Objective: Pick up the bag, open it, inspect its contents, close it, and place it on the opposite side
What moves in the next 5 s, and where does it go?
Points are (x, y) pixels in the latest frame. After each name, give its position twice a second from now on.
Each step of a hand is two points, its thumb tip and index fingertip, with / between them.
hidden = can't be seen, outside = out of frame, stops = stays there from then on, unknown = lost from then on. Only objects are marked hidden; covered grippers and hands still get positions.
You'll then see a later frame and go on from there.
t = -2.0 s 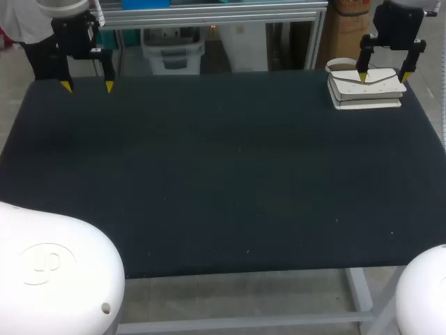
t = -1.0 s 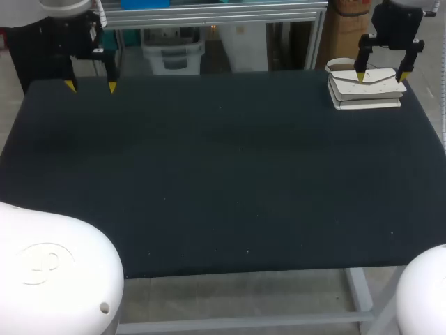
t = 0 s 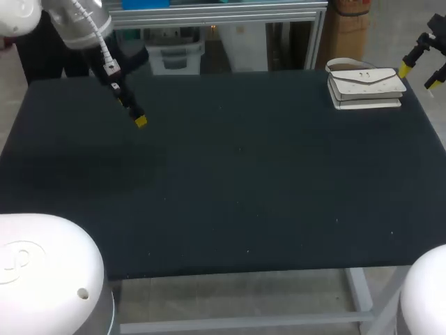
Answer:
white handbag: (366, 88) (366, 88) (366, 88) (366, 88) (366, 88) (366, 88) (365, 88) (357, 89) (343, 95) (325, 107) (305, 124)
robot's left gripper: (134, 110) (139, 114) (151, 121) (158, 124) (167, 117) (164, 125) stops
robot's right gripper: (417, 80) (421, 79) (426, 75) (421, 80) (413, 80) (407, 80) (398, 78) (391, 81) (378, 90) (360, 99) (339, 116)

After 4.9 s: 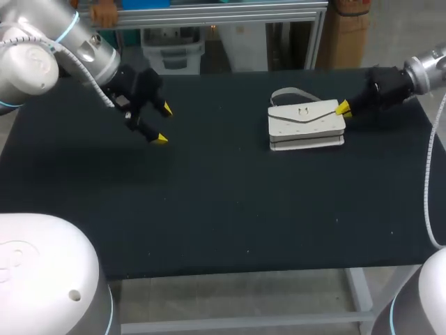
white handbag: (306, 124) (302, 126) (284, 142) (265, 157) (249, 167) (245, 170) stops
hand on the right: (92, 18)/(102, 27) (92, 18)/(102, 27) (97, 18)/(106, 27) (102, 19)/(109, 27) (105, 19)/(112, 27) stops
robot's left gripper: (164, 124) (164, 124) (164, 124) (164, 124) (164, 124) (164, 124) (164, 124) (164, 124) (164, 124) (178, 129) (182, 128)
robot's right gripper: (341, 113) (338, 116) (319, 130) (300, 149) (286, 157) (283, 161) (293, 159) (306, 140) (304, 137) (287, 146) (290, 156)

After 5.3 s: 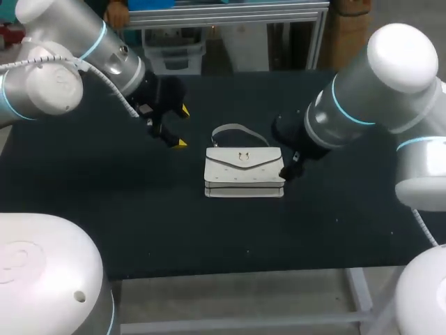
robot's left gripper: (183, 127) (187, 134) (188, 134) (186, 135) (184, 137) (187, 138) (189, 138) (196, 138) (203, 147) (210, 154) (219, 158)
robot's right gripper: (292, 156) (285, 169) (282, 176) (271, 175) stops

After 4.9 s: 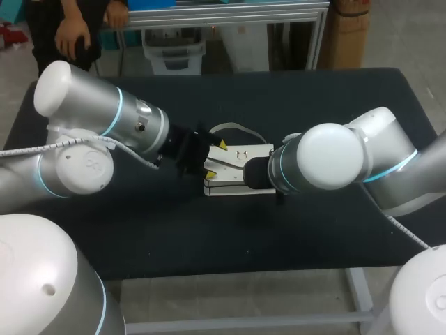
white handbag: (243, 168) (243, 168) (243, 168) (241, 167) (238, 166) (238, 166) (239, 166) (240, 167) (240, 163) (236, 155) (231, 147)
robot's left gripper: (217, 159) (227, 160) (229, 160) (230, 153) (218, 132) (216, 137) (222, 142) (229, 138) (229, 136) (227, 126) (224, 112)
robot's right gripper: (270, 175) (270, 175) (270, 175) (270, 174) (269, 175) (269, 175) (269, 175) (269, 175) (269, 175) (269, 175) (271, 164)

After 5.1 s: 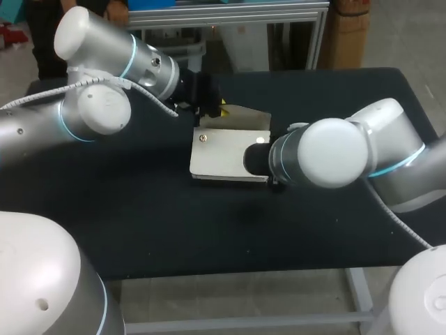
white handbag: (231, 145) (231, 140) (231, 134) (234, 136) (237, 143) (238, 145) (234, 142) stops
robot's left gripper: (224, 109) (220, 97) (219, 94) (218, 94) (227, 104) (226, 105) (223, 104) (223, 103) (223, 104) (222, 101) (219, 101)
robot's right gripper: (272, 160) (278, 146) (278, 131) (279, 127) (269, 124) (262, 124) (262, 123) (255, 121) (251, 124) (252, 133) (251, 141)

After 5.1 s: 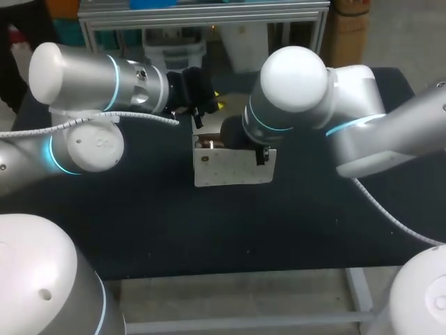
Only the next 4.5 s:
robot's right gripper: (251, 142) (250, 146) (249, 145) (248, 145) (248, 145) (248, 145) (248, 144) (248, 141) (250, 127) (257, 117)

